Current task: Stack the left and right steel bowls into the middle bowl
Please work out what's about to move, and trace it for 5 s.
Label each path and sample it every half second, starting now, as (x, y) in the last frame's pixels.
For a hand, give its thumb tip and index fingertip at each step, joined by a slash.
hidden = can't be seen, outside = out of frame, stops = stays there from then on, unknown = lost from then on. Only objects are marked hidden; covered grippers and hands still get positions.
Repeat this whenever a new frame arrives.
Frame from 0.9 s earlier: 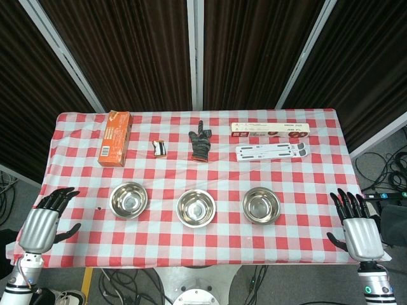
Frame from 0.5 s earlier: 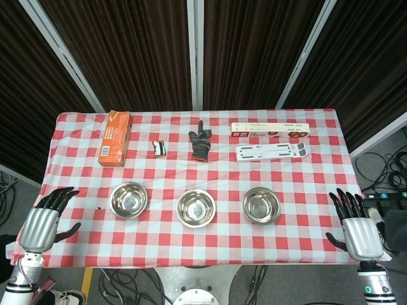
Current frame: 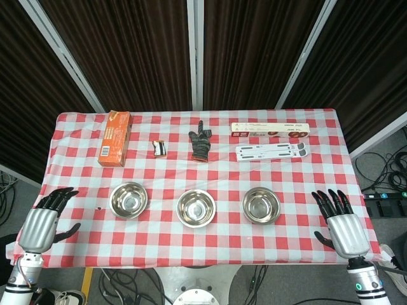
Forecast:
steel bowl: (261, 205) (261, 205) (261, 205) (265, 205) (261, 200) (233, 196) (206, 199) (195, 207) stops
left robot hand: (80, 224)/(78, 192) (81, 223)/(79, 191) (79, 222)/(76, 190) (77, 222)/(74, 190) (77, 221)/(73, 189) (73, 220)/(69, 188) (69, 221)/(64, 189) (69, 223)/(66, 191) (87, 229)/(91, 199) (117, 235)/(130, 212) (122, 227)/(134, 208)
right robot hand: (315, 232)/(312, 193) (286, 228)/(277, 199) (267, 226)/(256, 202) (263, 225)/(255, 204) (259, 220)/(251, 201) (232, 217)/(223, 199) (208, 220)/(198, 201) (212, 224)/(192, 192) (234, 207)/(212, 167) (255, 195)/(243, 147) (259, 200)/(248, 152)

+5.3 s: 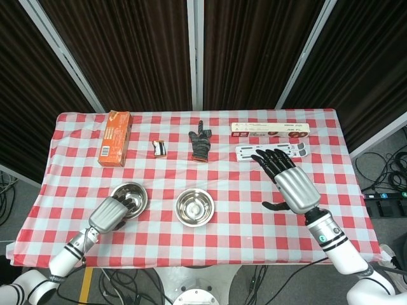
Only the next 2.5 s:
steel bowl: (128, 200) (130, 200) (134, 201) (145, 197) (179, 201) (194, 206)
left robot hand: (125, 222)/(135, 205) (128, 218)/(138, 204) (133, 218)/(143, 204) (144, 215)/(155, 200) (177, 219)/(188, 202) (189, 224)/(201, 207)
right robot hand: (262, 203)/(251, 156) (269, 203)/(259, 156) (270, 201)/(262, 153) (274, 198)/(268, 148) (276, 191)/(274, 140) (279, 190)/(279, 138)

